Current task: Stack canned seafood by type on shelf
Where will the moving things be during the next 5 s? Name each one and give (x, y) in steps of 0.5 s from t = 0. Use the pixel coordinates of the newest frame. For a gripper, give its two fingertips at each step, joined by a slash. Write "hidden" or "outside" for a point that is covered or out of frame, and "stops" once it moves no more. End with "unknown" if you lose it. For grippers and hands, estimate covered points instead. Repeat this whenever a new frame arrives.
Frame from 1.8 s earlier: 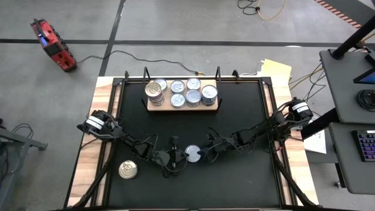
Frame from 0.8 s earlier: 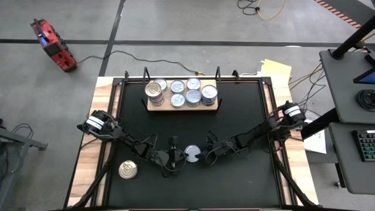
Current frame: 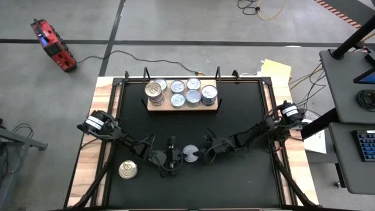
silver can with white label: (191, 154) (191, 152) (190, 151) (192, 150) (194, 148) (200, 142) (197, 142) (190, 143) (185, 142) (184, 142) (182, 141)
left gripper: (187, 155)/(187, 156) (187, 155)/(187, 156) (186, 155)/(186, 156) (185, 153)/(185, 155) (183, 152)/(183, 154) (179, 136)/(180, 137) (168, 148)/(169, 150) (170, 140)/(170, 148) (173, 132)/(173, 146) (178, 133)/(178, 146) (180, 134)/(180, 144)
right gripper: (193, 153)/(193, 155) (192, 151)/(194, 154) (192, 149)/(195, 152) (194, 147)/(196, 152) (196, 145)/(197, 152) (200, 139)/(200, 147) (200, 142)/(200, 145) (192, 143)/(193, 143) (187, 143)/(189, 141) (187, 144)/(188, 138) (188, 146)/(188, 137)

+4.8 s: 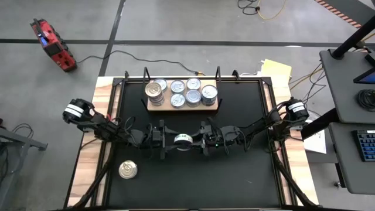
silver can with white label: (183, 142) (180, 139) (177, 136) (174, 134) (174, 135) (175, 135) (180, 122) (185, 109) (190, 96) stops
left gripper: (182, 134)/(182, 145) (179, 133)/(178, 142) (176, 133)/(175, 139) (174, 133)/(172, 136) (174, 134)/(173, 136) (175, 134)/(173, 137) (170, 126)/(170, 130) (166, 117)/(166, 124) (161, 108)/(163, 118) stops
right gripper: (187, 145)/(188, 137) (189, 147)/(189, 138) (190, 149)/(189, 138) (189, 150)/(189, 138) (182, 146)/(183, 134) (176, 142)/(177, 130) (179, 129)/(183, 117) (183, 115)/(190, 105) (186, 102)/(196, 92) stops

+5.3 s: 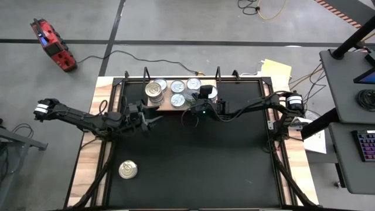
left gripper: (159, 107)/(163, 117) (159, 107)/(163, 117) (159, 106)/(163, 116) (159, 105)/(162, 115) (159, 105)/(162, 115) (159, 106)/(162, 116) (159, 107)/(163, 117) (159, 107)/(163, 117) (161, 116)/(164, 127) (165, 127)/(167, 138) (158, 140)/(160, 152)
right gripper: (187, 102)/(196, 92) (187, 102)/(197, 92) (188, 103)/(197, 93) (188, 104)/(197, 93) (188, 104)/(197, 93) (188, 103)/(198, 93) (187, 102)/(198, 91) (187, 101)/(200, 91) (188, 108)/(200, 98) (191, 133)/(197, 121) (193, 145)/(196, 132)

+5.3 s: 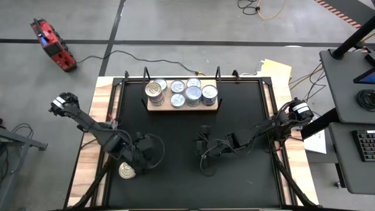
gold-lidded can with pink label: (128, 169) hidden hidden hidden hidden hidden hidden (152, 161) (154, 160) (161, 155) (167, 151)
left gripper: (142, 151)/(143, 162) (128, 158)/(127, 171) (127, 161)/(127, 173) (128, 162)/(128, 175) (137, 160)/(139, 173) (143, 158)/(145, 172) (142, 158)/(145, 171) (142, 157)/(145, 170) (143, 157)/(152, 169) (151, 153)/(163, 164) (160, 150)/(165, 158)

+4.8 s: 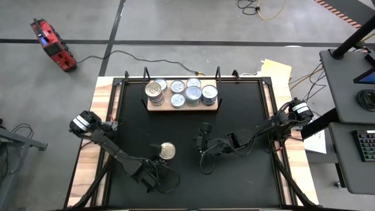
gold-lidded can with pink label: (167, 151) (167, 151) (167, 151) (167, 151) (167, 150) (167, 149) (167, 149) (166, 149) (161, 148) (158, 147) (163, 149)
left gripper: (157, 148)/(165, 160) (163, 153)/(164, 155) (155, 153)/(155, 154) stops
right gripper: (193, 147)/(196, 134) (192, 146)/(194, 136) (186, 143)/(186, 141) (183, 143)/(183, 141) (179, 147)/(179, 145) (173, 149)/(173, 147) (173, 150)/(173, 148) (171, 150)/(171, 148) (168, 151)/(168, 147) (171, 152)/(172, 141) (163, 155)/(168, 143)

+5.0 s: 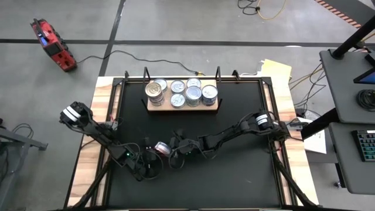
gold-lidded can with pink label: (163, 149) (163, 148) (163, 147) (167, 142) (182, 138) (187, 135) (183, 139) (179, 137) stops
left gripper: (158, 152)/(158, 154) (158, 152)/(158, 154) (159, 152)/(159, 154) (160, 152)/(160, 154) (162, 149)/(162, 151) (166, 139)/(167, 141) (164, 132)/(165, 134) (165, 133)/(164, 136) (167, 133)/(167, 138) (170, 133)/(170, 140) (173, 133)/(173, 143)
right gripper: (163, 155)/(168, 143) (163, 154)/(167, 143) (163, 152)/(167, 143) (167, 147)/(171, 138) (182, 143)/(186, 134) (192, 138)/(191, 134) (189, 140)/(189, 137) (185, 139)/(185, 136) (184, 139)/(184, 134) stops

